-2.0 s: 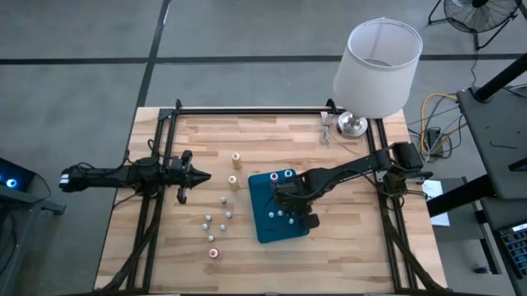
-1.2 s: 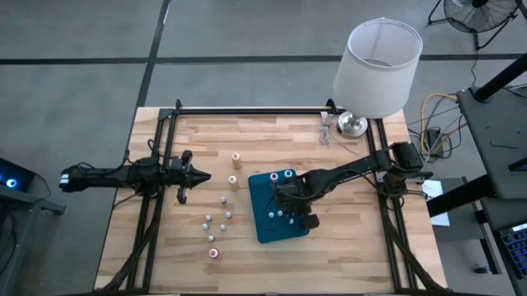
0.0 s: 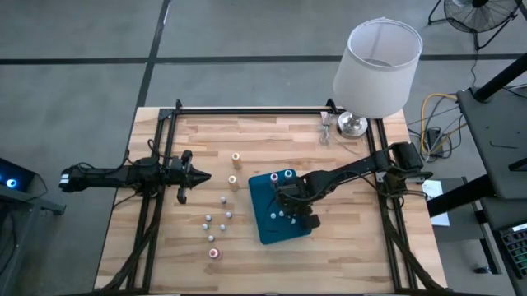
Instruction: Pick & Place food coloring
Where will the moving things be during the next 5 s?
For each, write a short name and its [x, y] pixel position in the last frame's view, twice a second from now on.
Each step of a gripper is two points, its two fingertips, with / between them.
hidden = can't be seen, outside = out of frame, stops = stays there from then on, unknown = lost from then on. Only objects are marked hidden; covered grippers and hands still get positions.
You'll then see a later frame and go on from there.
robot's right gripper: [296, 212]/[294, 208] [297, 213]/[295, 207] [296, 212]/[293, 206] [287, 210]/[285, 202] [277, 211]/[273, 201] [276, 211]/[272, 201] [282, 192]/[281, 181] [298, 183]/[298, 178] [300, 177]/[300, 176] stops

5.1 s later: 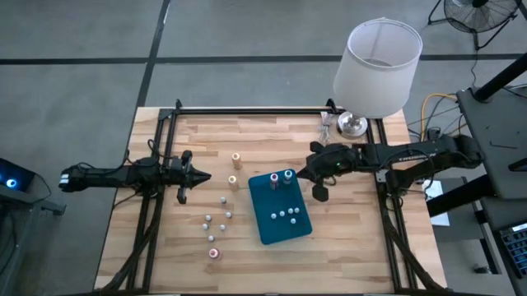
robot's right gripper: [296, 176]/[296, 176] [308, 165]/[308, 165] [315, 165]/[315, 165] [323, 162]/[323, 162] [324, 160]/[324, 160] [324, 162]/[324, 162] [325, 161]/[325, 161] [327, 161]/[327, 161] [331, 170]/[331, 170] [333, 175]/[333, 175] [334, 180]/[334, 180]

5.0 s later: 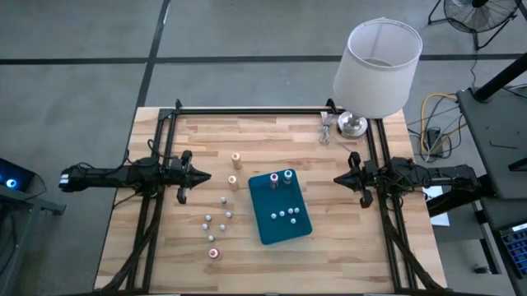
robot's left gripper: [211, 177]/[211, 177] [211, 177]/[211, 177] [211, 177]/[211, 177] [211, 177]/[211, 177] [211, 176]/[211, 176] [210, 174]/[210, 174] [203, 162]/[203, 162] [211, 148]/[211, 148] [222, 142]/[222, 142] [229, 134]/[229, 136] [227, 113]/[232, 126]

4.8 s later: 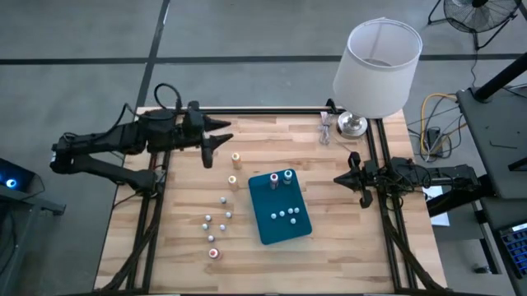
robot's left gripper: [227, 121]/[230, 129] [229, 112]/[234, 126] [230, 109]/[236, 123] [229, 113]/[235, 126] [237, 124]/[242, 137] [239, 139]/[243, 151] [232, 138]/[235, 150] [233, 137]/[234, 149] [236, 145]/[237, 156] [238, 148]/[239, 159] [239, 149]/[239, 160]

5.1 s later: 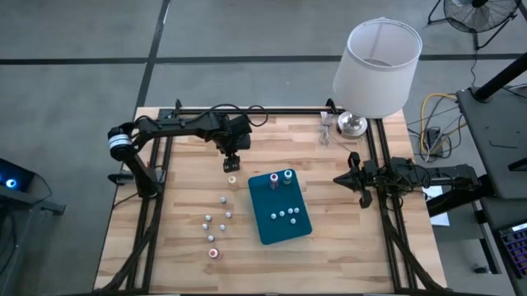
yellow food coloring bottle: hidden hidden [236, 161] hidden [247, 166] [255, 179] [258, 184] stops
robot's left gripper: [239, 150]/[239, 160] [239, 152]/[239, 157] [237, 151]/[238, 156] [240, 145]/[240, 149] [246, 157]/[246, 161] [253, 170]/[253, 175] [260, 176]/[259, 181] [261, 179]/[261, 184] stops

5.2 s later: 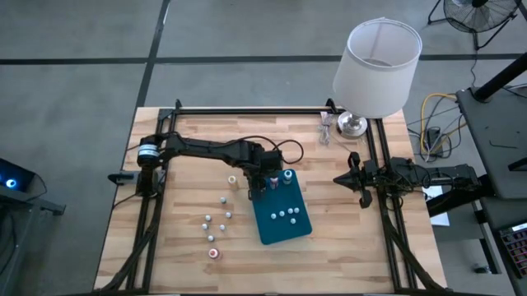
robot's left gripper: [264, 177]/[264, 183] [264, 174]/[264, 185] [259, 166]/[259, 178] [247, 161]/[247, 174] [234, 165]/[234, 177] [232, 170]/[230, 182] [235, 171]/[233, 183] [237, 172]/[235, 184] [239, 173]/[238, 185] [238, 176]/[237, 182] [240, 171]/[239, 177]

